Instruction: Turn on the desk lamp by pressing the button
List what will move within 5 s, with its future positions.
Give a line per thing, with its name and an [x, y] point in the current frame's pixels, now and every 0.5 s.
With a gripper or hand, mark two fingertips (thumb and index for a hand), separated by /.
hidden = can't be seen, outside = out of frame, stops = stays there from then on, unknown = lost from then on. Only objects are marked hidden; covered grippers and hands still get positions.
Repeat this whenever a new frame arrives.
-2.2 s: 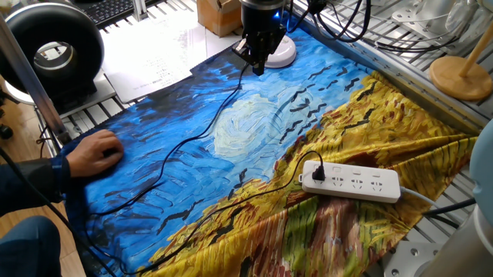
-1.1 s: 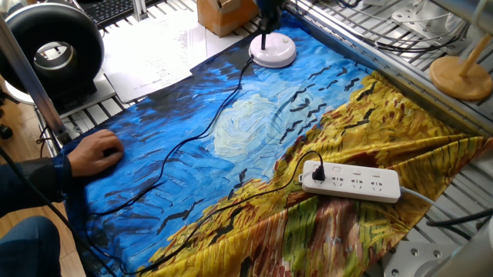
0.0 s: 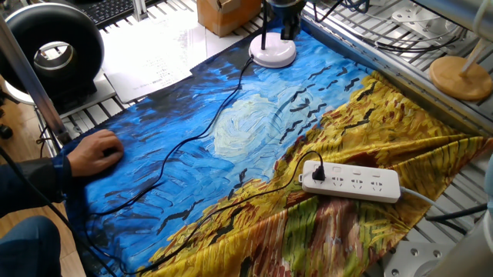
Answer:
white desk lamp with black gooseneck: [270, 45] [270, 45] [270, 45] [270, 45] [270, 45] [270, 45] [270, 45] [270, 45] [264, 51] [252, 62] [249, 67]
black power cord: [157, 185] [157, 185] [157, 185] [157, 185] [157, 185] [157, 185] [157, 185] [157, 184] [153, 189] [145, 201] [140, 209]
hand on the right: outside outside outside outside outside outside outside [184, 139]/[193, 139] [178, 144]/[184, 149] [161, 175]/[167, 181] [152, 194]/[158, 201]
gripper: [295, 35]/[295, 31] [300, 27]/[300, 23] [298, 27]/[298, 23] [296, 26]/[296, 22] [295, 23]/[294, 20] [297, 25]/[297, 21] [307, 25]/[307, 22] [302, 24]/[302, 21] [294, 27]/[294, 24] [295, 36]/[294, 33] [292, 53]/[292, 50]

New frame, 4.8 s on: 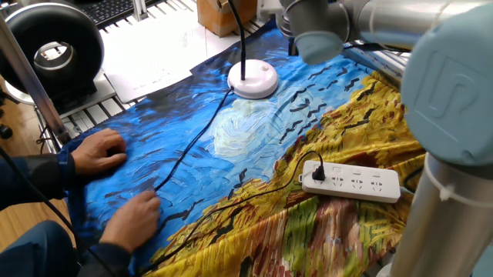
white desk lamp with black gooseneck: [249, 67] [249, 67] [247, 69] [245, 71] [243, 73] [242, 75] stops
black power cord: [141, 209] [139, 211] [137, 215] [136, 217] [135, 220] [134, 223] stops
hand on the right: [153, 192]/[159, 198] [150, 197]/[156, 205] [144, 204]/[149, 212] [141, 210]/[147, 217] [141, 216]/[146, 223] [140, 220]/[145, 228] [137, 223]/[143, 231] [135, 225]/[141, 233] [134, 225]/[140, 233] [136, 224]/[142, 232] [138, 224]/[144, 232]
gripper: [294, 47]/[294, 44] [285, 51]/[286, 48] [272, 50]/[273, 47] [266, 59]/[268, 57] [262, 67]/[264, 65] [258, 73]/[259, 72] [255, 77]/[256, 75] [251, 81]/[253, 80] [257, 77]/[259, 75] [276, 62]/[278, 60] [288, 58]/[291, 57]

